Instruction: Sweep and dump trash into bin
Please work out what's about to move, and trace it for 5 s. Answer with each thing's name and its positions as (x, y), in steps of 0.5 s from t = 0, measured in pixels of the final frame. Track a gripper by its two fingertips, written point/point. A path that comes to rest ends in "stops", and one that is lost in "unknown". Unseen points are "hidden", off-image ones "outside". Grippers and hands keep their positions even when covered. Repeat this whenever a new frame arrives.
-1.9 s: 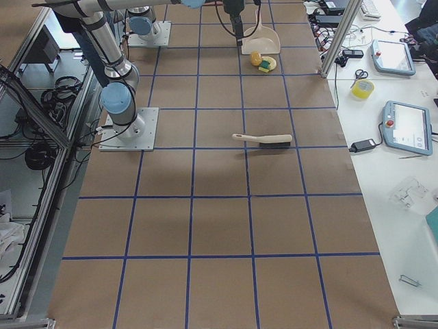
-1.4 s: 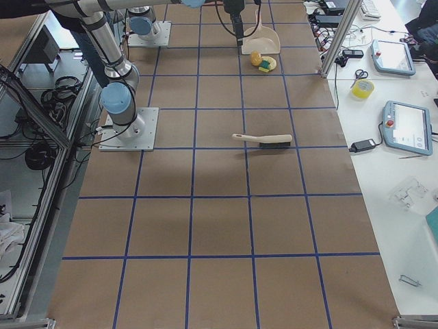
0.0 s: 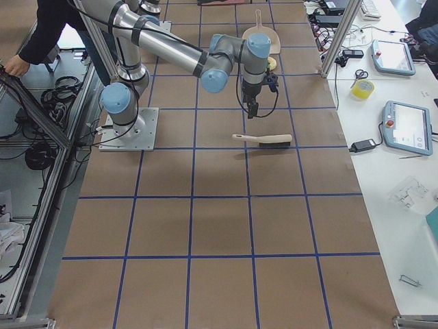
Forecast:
beige hand brush with black bristles: (265, 141) (265, 141) (265, 141) (265, 141) (265, 140) (265, 140) (265, 135) (264, 115) (260, 92) (256, 75) (255, 68)
robot's left gripper: (266, 3)/(252, 5) (265, 10)/(252, 9) (264, 13)/(251, 13) (264, 17)/(251, 17) (263, 19)/(252, 19) (261, 20)/(253, 20) stops
robot's right gripper: (245, 102)/(249, 117) (250, 123)/(255, 139) (246, 132)/(249, 148) (240, 134)/(242, 149) (238, 134)/(240, 147) (238, 135)/(239, 145) (238, 138)/(239, 142) (239, 118)/(240, 122) (234, 86)/(235, 89) (231, 66)/(231, 69) (232, 59)/(232, 62)

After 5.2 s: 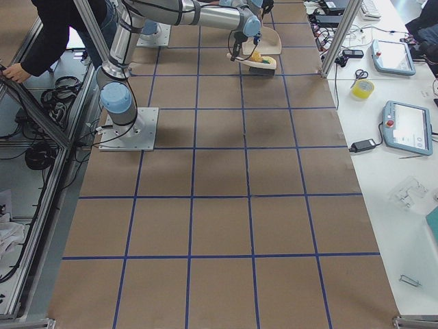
beige hand brush with black bristles: (255, 65) (252, 59) (249, 54) (249, 49) (247, 44) (246, 40) (244, 35) (248, 36) (258, 64) (269, 97) (271, 119)
beige dustpan: (262, 38) (262, 38) (262, 38) (261, 39) (261, 39) (261, 39) (261, 39) (262, 39) (258, 27) (254, 13) hidden
orange-yellow toy potato: (255, 58) (253, 53) (251, 48) (251, 43) hidden hidden hidden hidden hidden (244, 9) hidden
green and yellow sponge: (265, 62) (265, 57) (265, 51) (268, 47) (268, 46) (268, 44) (268, 43) (268, 43) (265, 30) (261, 14) hidden
pale yellow croissant: (270, 62) (271, 57) (273, 53) (274, 51) (273, 50) (272, 48) (270, 47) (271, 47) (267, 34) (262, 18) hidden
robot's left gripper: (261, 21)/(256, 20) (261, 21)/(256, 21) (261, 21)/(256, 21) (261, 21)/(256, 21) (261, 21)/(256, 21) (261, 21)/(256, 21) (261, 21)/(256, 21) (261, 21)/(256, 21) (262, 17)/(257, 17) (256, 3)/(251, 3) outside
robot's right gripper: (233, 58)/(232, 61) (231, 54)/(231, 57) (227, 47)/(226, 49) (227, 41)/(226, 43) (227, 34)/(226, 37) (225, 30)/(223, 33) (221, 25)/(220, 28) (222, 24)/(221, 27) (233, 51)/(232, 55) (243, 89)/(243, 93) (248, 119)/(248, 124)

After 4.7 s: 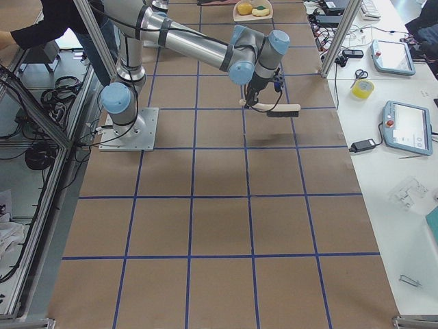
beige hand brush with black bristles: (272, 109) (270, 125) (268, 139) (262, 140) (259, 140) stops
robot's right gripper: (245, 102)/(246, 107) (249, 127)/(249, 132) (241, 136)/(241, 140) (233, 135)/(233, 140) (232, 136)/(232, 141) (232, 137)/(232, 142) (232, 136)/(232, 143) (235, 133)/(235, 143) (245, 108)/(246, 124) (247, 74)/(248, 90) (247, 46)/(247, 60)

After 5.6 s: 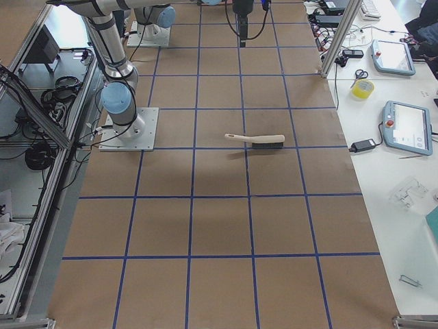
beige dustpan: hidden hidden hidden (253, 10) (259, 22) (265, 34) (263, 37) (262, 39) stops
robot's left gripper: outside outside outside outside (263, 10)/(258, 9) (264, 18)/(260, 18) (264, 21)/(259, 21) (264, 22)/(259, 21) (269, 17)/(255, 16) (266, 7)/(252, 8) outside

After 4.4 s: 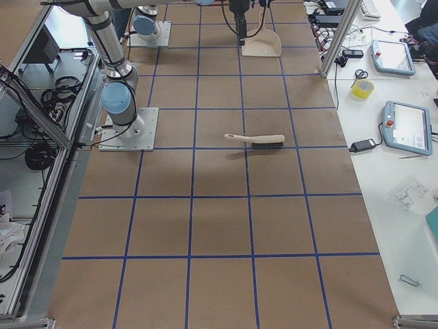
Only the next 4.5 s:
robot's left gripper: (267, 9)/(253, 9) outside outside outside outside outside stops

